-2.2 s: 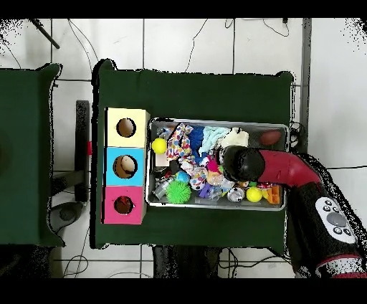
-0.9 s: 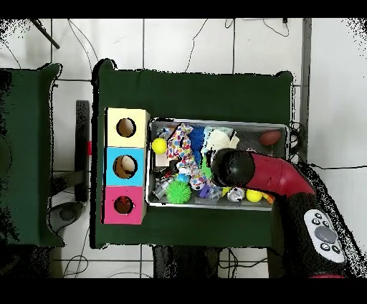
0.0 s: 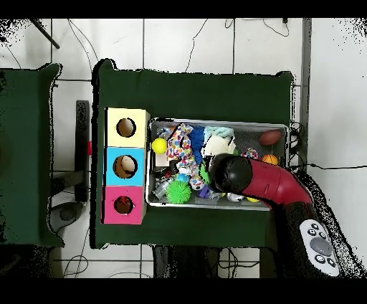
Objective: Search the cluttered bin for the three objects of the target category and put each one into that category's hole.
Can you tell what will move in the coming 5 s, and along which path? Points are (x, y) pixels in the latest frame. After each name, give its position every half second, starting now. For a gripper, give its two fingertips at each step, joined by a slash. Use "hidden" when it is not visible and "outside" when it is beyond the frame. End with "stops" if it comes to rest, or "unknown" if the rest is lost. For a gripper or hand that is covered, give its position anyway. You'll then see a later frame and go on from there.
cream knitted cloth: (219, 149) (218, 149) (221, 149) (231, 155) (242, 157) (245, 153) (245, 147) (244, 142) (241, 141) stops
purple spiky ball: hidden hidden hidden (232, 171) (235, 172) (238, 170) (241, 169) (241, 169) (239, 170) stops
gripper: (221, 163)/(221, 163) (216, 159)/(228, 161) (219, 158)/(230, 161) (237, 165)/(248, 167) (249, 166)/(258, 169) (249, 165)/(259, 167) (250, 153)/(259, 155) (249, 145)/(258, 146) (250, 145)/(260, 146) (256, 140)/(267, 140) (266, 136)/(278, 136)

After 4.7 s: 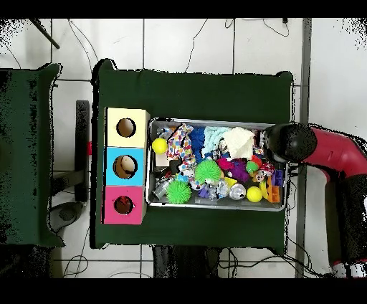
purple spiky ball: (237, 170) (237, 170) (237, 170) (237, 170) (237, 170) (236, 170) (236, 170) (235, 169) (233, 168) (230, 167) (230, 167)
red and green spiky ball: (253, 165) (253, 165) (253, 165) (253, 165) (253, 165) (252, 165) (252, 164) (252, 163) (249, 160) (246, 157) (247, 156)
gripper: (259, 138)/(270, 138) (266, 136)/(279, 136) (262, 149)/(274, 149) (259, 168)/(271, 168) (259, 174)/(270, 175) (249, 177)/(259, 177) (250, 176)/(260, 176) (250, 174)/(260, 174) (244, 170)/(254, 170) (240, 166)/(250, 165) (238, 162)/(248, 162)

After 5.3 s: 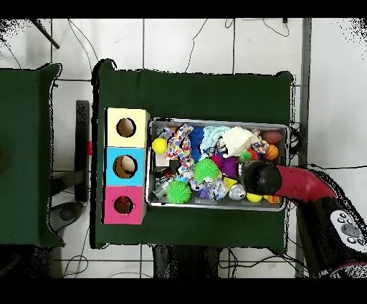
purple toy block: hidden (276, 178) (276, 178) (276, 178) (276, 178) (276, 178) (276, 177) (276, 177) (275, 175) (275, 171) (276, 169)
gripper: (241, 165)/(251, 164) (246, 177)/(257, 178) (251, 202)/(262, 203) (252, 200)/(262, 201) (252, 200)/(262, 201) (253, 200)/(264, 202) (260, 202)/(271, 204) (269, 195)/(279, 198) (266, 187)/(276, 190) (260, 178)/(270, 180) (261, 176)/(271, 179)

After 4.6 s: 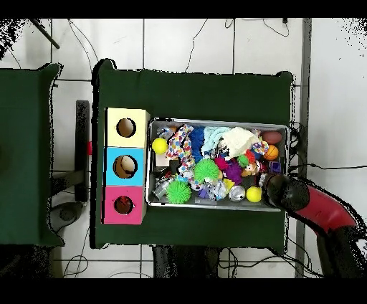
red soda can: (261, 167) (261, 167) (261, 167) (261, 167) (261, 167) hidden hidden hidden hidden hidden (268, 164)
gripper: (260, 176)/(270, 178) (261, 176)/(271, 180) (261, 176)/(272, 179) (263, 175)/(273, 179) (258, 171)/(268, 175) (253, 165)/(263, 169) (253, 164)/(263, 169) (248, 164)/(258, 168) (235, 161)/(245, 166) (233, 163)/(242, 168) (244, 167)/(253, 173)

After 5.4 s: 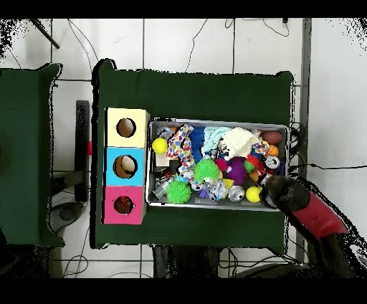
gripper: (263, 179)/(271, 185) (269, 185)/(277, 191) (264, 184)/(273, 190) (259, 181)/(268, 186) (259, 180)/(268, 186) (258, 178)/(267, 183) (261, 173)/(271, 178) (259, 168)/(268, 173) (258, 167)/(268, 172) (259, 169)/(268, 174) (254, 168)/(264, 173)

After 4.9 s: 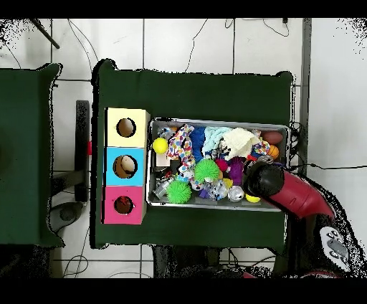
red and green spiky ball: (249, 163) (250, 163) (251, 163) (250, 163) (250, 162) (249, 161) (249, 161) (246, 158) (245, 155) stops
red soda can: (264, 162) (265, 163) (266, 165) (266, 164) (264, 162) (263, 161) (263, 161) (261, 156) stops
purple toy block: hidden (278, 170) (278, 170) (278, 170) (277, 169) (275, 167) (275, 167) (272, 166) (271, 168) (272, 171) (271, 178)
gripper: (254, 168)/(264, 173) (259, 174)/(269, 179) (264, 178)/(273, 184) (262, 176)/(271, 182) (259, 173)/(268, 179) (258, 172)/(267, 178) (257, 171)/(265, 178) (250, 165)/(257, 173) (252, 165)/(255, 170) (254, 167)/(254, 167) (249, 171)/(249, 171)

